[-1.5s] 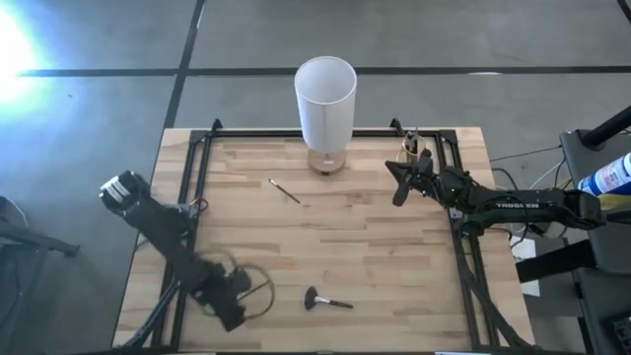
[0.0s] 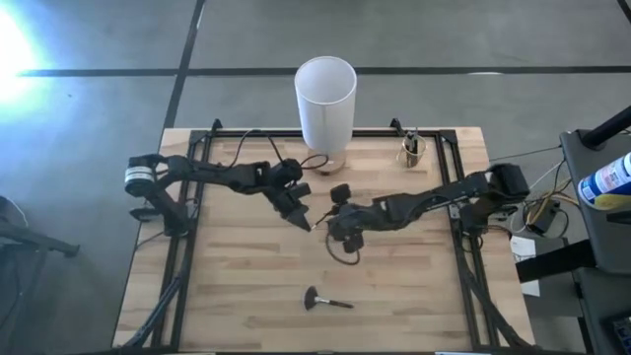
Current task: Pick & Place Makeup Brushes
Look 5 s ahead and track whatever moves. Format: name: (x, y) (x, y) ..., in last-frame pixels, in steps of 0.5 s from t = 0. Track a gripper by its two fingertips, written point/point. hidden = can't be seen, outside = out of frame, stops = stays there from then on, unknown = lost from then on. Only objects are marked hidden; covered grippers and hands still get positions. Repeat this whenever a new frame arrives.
small makeup brush with pale tip: (324, 217) (338, 207) (352, 197) (375, 175) (413, 135) (413, 138) (411, 140) hidden hidden hidden (412, 147)
robot's left gripper: (310, 228)/(310, 228) (310, 228)/(310, 228) (311, 215)/(311, 216) (306, 197)/(306, 198) (295, 194)/(295, 195) (295, 192)/(295, 193) (295, 192)/(295, 193) (295, 193)/(295, 194) (292, 192)/(293, 192) (276, 186)/(277, 189) (275, 181)/(276, 184)
robot's right gripper: (327, 220)/(326, 214) (323, 220)/(322, 217) (332, 213)/(332, 213) (367, 165)/(367, 164) (410, 126)/(410, 126) (412, 127)/(412, 127) (407, 125)/(408, 125) (407, 128)/(409, 128) (411, 132)/(412, 132) (402, 137)/(403, 136) (393, 147)/(395, 146)

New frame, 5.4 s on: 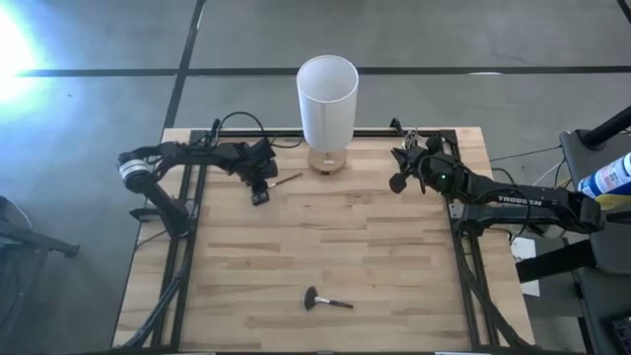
thin black makeup brush: (284, 181) (284, 181) (284, 180) (281, 186) (289, 192) (300, 197) (310, 202) (313, 203) (314, 202) (352, 186) (407, 141)
robot's left gripper: (265, 187)/(266, 191) (265, 189)/(266, 192) (270, 188)/(271, 191) (268, 191)/(268, 191) (274, 202)/(274, 202) (295, 209)/(295, 209) (301, 209)/(301, 209) (301, 210)/(301, 210) (302, 209)/(302, 209) (302, 198)/(302, 200) (298, 195)/(298, 195)
robot's right gripper: (391, 151)/(393, 149) (391, 151)/(392, 150) (391, 152)/(392, 151) (390, 151)/(392, 150) (368, 181)/(369, 180) (333, 207)/(333, 205) (318, 206)/(318, 198) (315, 201)/(314, 195) (316, 202)/(316, 201) (339, 193)/(339, 193) (402, 140)/(402, 139)

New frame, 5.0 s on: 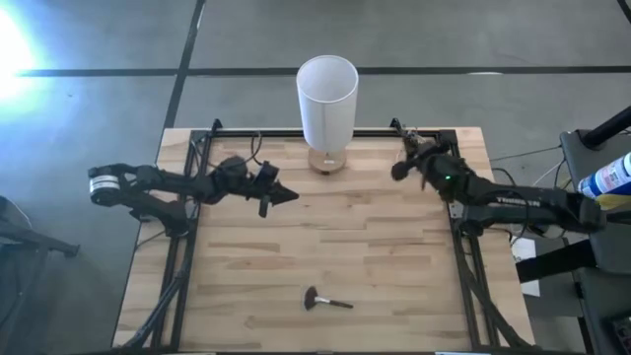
thin black makeup brush: (407, 141) (419, 134) (415, 141) (413, 145) stops
fan makeup brush: (326, 300) (326, 300) (326, 300) (326, 300) (326, 300) (326, 300) (326, 300) (326, 300) (329, 301) (334, 282) hidden
robot's left gripper: (298, 195)/(298, 195) (297, 194)/(297, 194) (297, 188)/(297, 188) (285, 190)/(285, 190) (278, 197)/(278, 197) (279, 200)/(279, 200) (280, 199)/(280, 199) (285, 196)/(285, 196) (287, 195)/(287, 195) (288, 192)/(288, 192) (287, 182)/(287, 182)
robot's right gripper: (402, 140)/(402, 139) (418, 132)/(419, 132) (413, 132)/(414, 132) (409, 138)/(414, 137) (376, 183)/(376, 183) (342, 262)/(342, 261) (322, 298)/(325, 289) (307, 307)/(312, 289) (310, 302)/(314, 290) (318, 277)/(318, 276) (320, 236)/(320, 236)

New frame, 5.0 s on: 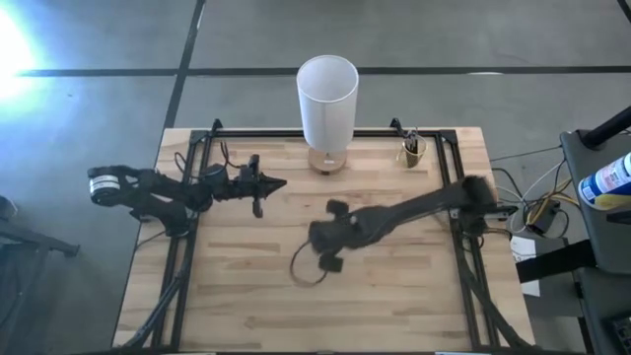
robot's left gripper: (287, 182)/(287, 182) (287, 184)/(287, 184) (287, 184)/(287, 184) (287, 184)/(287, 184) (287, 184)/(287, 184) (287, 184)/(287, 184) (280, 183)/(280, 183) (270, 182)/(270, 182) (263, 183)/(263, 183) (258, 185)/(258, 185) (251, 180)/(251, 180)
robot's right gripper: (320, 236)/(320, 236) (367, 157)/(367, 157) (422, 116)/(422, 116) (420, 122)/(420, 122) (418, 128)/(418, 128) (415, 132)/(419, 131) (414, 134)/(420, 131) (385, 164)/(385, 164) (386, 189)/(386, 189) (402, 188)/(402, 188) (401, 187)/(401, 187)

